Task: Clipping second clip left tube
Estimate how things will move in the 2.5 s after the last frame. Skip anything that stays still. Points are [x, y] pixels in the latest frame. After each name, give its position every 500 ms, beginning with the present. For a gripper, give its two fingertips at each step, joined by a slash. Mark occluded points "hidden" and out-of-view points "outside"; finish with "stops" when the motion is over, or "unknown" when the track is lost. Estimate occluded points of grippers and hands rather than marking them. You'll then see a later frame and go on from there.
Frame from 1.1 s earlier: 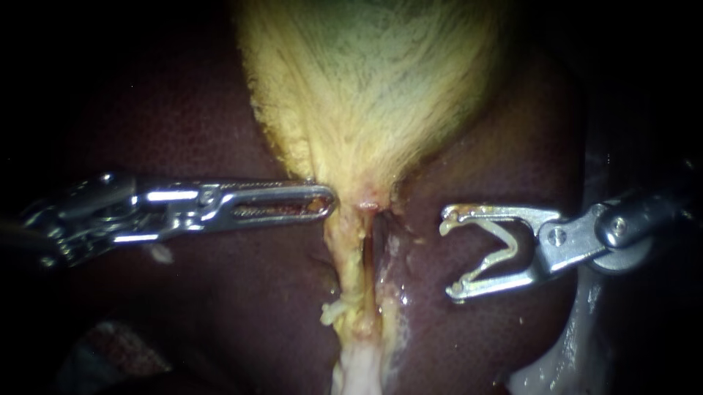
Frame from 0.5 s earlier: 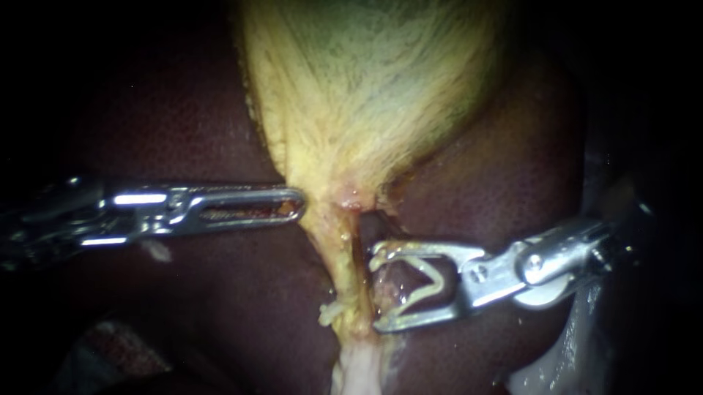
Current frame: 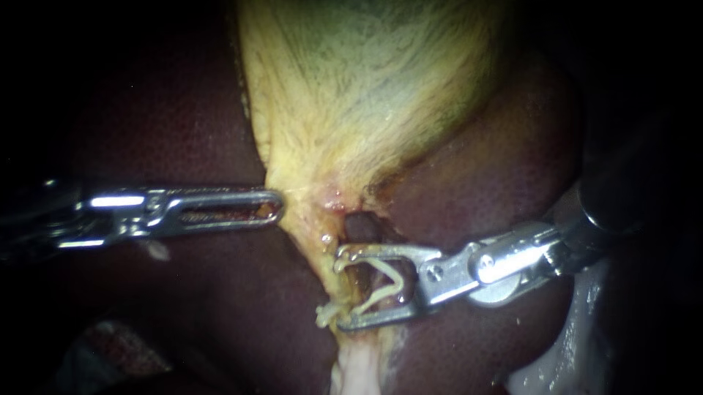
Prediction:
white surgical clip: [371, 286] [370, 289] [356, 295] [347, 297] [338, 300] [331, 302]
right gripper: [337, 252]/[341, 326] [342, 259]/[346, 324] [335, 261]/[327, 327] [325, 272]/[317, 321] [315, 283]/[307, 314] [308, 292]/[299, 309]

